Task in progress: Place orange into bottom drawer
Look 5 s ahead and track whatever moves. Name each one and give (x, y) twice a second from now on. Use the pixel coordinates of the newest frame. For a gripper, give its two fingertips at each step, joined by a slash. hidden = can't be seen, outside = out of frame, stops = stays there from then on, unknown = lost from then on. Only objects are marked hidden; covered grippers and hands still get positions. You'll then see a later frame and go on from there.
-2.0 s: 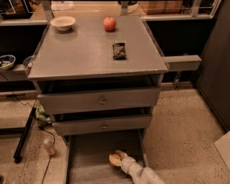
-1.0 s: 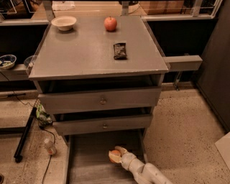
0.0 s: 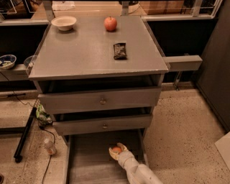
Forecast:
orange: (117, 153) (118, 153) (116, 154) (115, 154) (114, 154) (114, 153) (114, 152) (113, 153) (113, 153) (112, 154) (111, 155)
robot gripper: (110, 148)/(118, 144) (111, 148)/(119, 144) (109, 149)/(117, 145) (108, 150)/(116, 146) (107, 150)/(115, 145) (107, 150)/(113, 144) (106, 149)/(112, 143) (107, 150)/(111, 144) (107, 151)/(111, 144) (106, 151)/(110, 145) (106, 153)/(109, 146)

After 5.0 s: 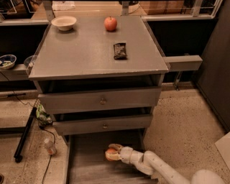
orange: (111, 155) (111, 155) (110, 155) (108, 153) (106, 153) (103, 154) (102, 154) (100, 156) (99, 158) stops
robot gripper: (106, 153)/(109, 146) (106, 154)/(109, 147) (104, 153)/(107, 146) (103, 152)/(105, 145) (101, 152)/(104, 145) (98, 153)/(101, 146) (97, 153)/(99, 146) (96, 155)/(98, 148) (95, 157)/(97, 149) stops

